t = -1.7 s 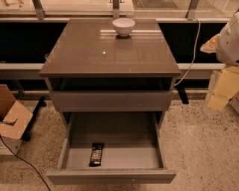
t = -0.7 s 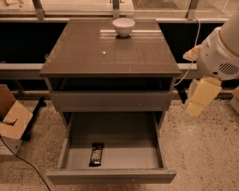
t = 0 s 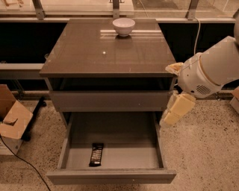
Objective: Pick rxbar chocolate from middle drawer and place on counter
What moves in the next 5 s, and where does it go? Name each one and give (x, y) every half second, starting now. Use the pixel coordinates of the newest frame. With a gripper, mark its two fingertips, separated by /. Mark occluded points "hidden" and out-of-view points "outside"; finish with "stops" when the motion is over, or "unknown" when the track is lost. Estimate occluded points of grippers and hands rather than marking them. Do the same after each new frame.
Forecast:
yellow two-finger gripper: (162, 126)/(166, 69) (155, 127)/(159, 72) (145, 131)/(150, 78) (133, 136)/(141, 86) (121, 140)/(131, 93) (113, 143)/(124, 97) (104, 148)/(116, 105) (98, 154)/(109, 114) (96, 160)/(106, 122) (94, 159)/(104, 121) (91, 156)/(101, 121)

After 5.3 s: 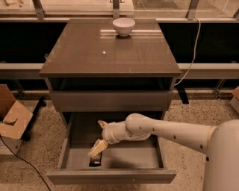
black rxbar chocolate bar: (96, 155) (96, 155) (96, 155) (96, 155) (96, 154) (98, 151) stops
yellow two-finger gripper: (89, 155)/(98, 122) (88, 157)/(98, 126) (87, 162)/(97, 131) (89, 165)/(99, 135) (90, 163)/(100, 138) (90, 158)/(99, 138) (91, 156)/(97, 140) stops

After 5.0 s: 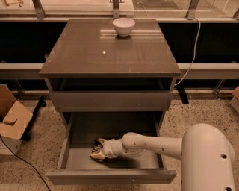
black rxbar chocolate bar: (98, 150) (98, 150) (98, 151) (97, 151) (97, 151) (97, 152) (97, 152) (96, 154) (95, 155) (93, 155) (90, 163)
yellow two-finger gripper: (91, 156)/(97, 140) (91, 156)/(97, 140) (91, 157)/(97, 140) (91, 167)/(98, 139) (92, 168)/(100, 138) (92, 167)/(100, 138) (91, 166)/(98, 139) (90, 163)/(96, 142) (89, 162)/(93, 145) (88, 163)/(91, 145) (83, 173)/(89, 151)

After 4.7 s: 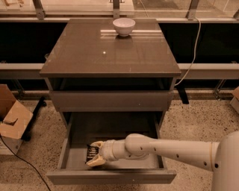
black rxbar chocolate bar: (93, 155) (88, 166) (88, 166) (90, 160) (92, 154) (99, 138) (106, 120) (111, 92) (114, 78) (114, 72) (115, 63)
yellow two-finger gripper: (87, 164)/(91, 145) (81, 177)/(87, 154) (81, 177)/(87, 153) (83, 171)/(88, 148) (85, 165)/(90, 143) (93, 149)/(97, 126) (99, 131)/(103, 108) (103, 103)/(107, 79) (104, 89)/(110, 65) (104, 82)/(111, 60) (106, 71)/(114, 52)

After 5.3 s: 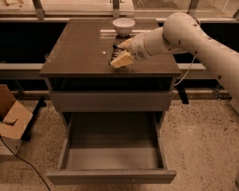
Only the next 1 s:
black rxbar chocolate bar: (118, 56) (121, 52) (121, 50)
yellow two-finger gripper: (111, 63)/(118, 46) (114, 59)/(122, 43) (114, 56)/(122, 40)

